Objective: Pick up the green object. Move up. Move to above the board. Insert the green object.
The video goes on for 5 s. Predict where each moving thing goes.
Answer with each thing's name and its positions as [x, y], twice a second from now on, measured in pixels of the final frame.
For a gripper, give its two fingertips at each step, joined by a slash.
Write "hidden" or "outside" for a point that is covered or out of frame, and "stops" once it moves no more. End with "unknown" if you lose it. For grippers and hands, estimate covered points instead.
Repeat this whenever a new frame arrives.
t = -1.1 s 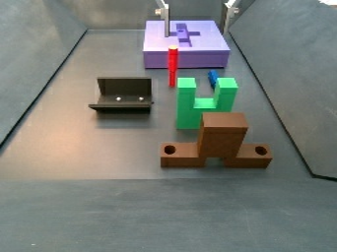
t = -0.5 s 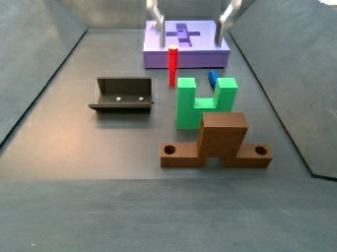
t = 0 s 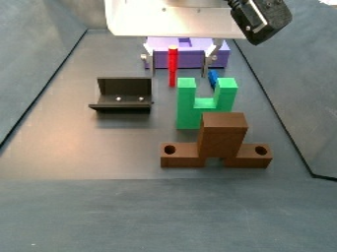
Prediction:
green U-shaped block: [206, 104] [206, 104] [205, 103] [205, 103] [206, 98] [207, 90] [208, 82] [213, 43] [219, 5] hidden hidden
gripper: [153, 73]/[200, 75] [155, 83]/[201, 84] [157, 95]/[201, 96] [170, 94]/[190, 95] [172, 95]/[191, 95] [174, 94]/[193, 94] [174, 74]/[195, 75] outside outside outside outside

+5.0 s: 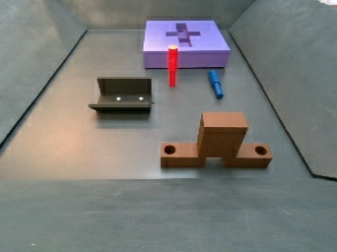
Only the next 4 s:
green U-shaped block: hidden hidden [181, 4] [179, 10] [179, 13] [180, 14] [184, 16] [184, 19] [185, 23]
gripper: outside outside outside outside [157, 1]/[171, 1] [158, 3]/[171, 4] [163, 5]/[176, 5] [164, 8]/[177, 8] [165, 15]/[177, 15]

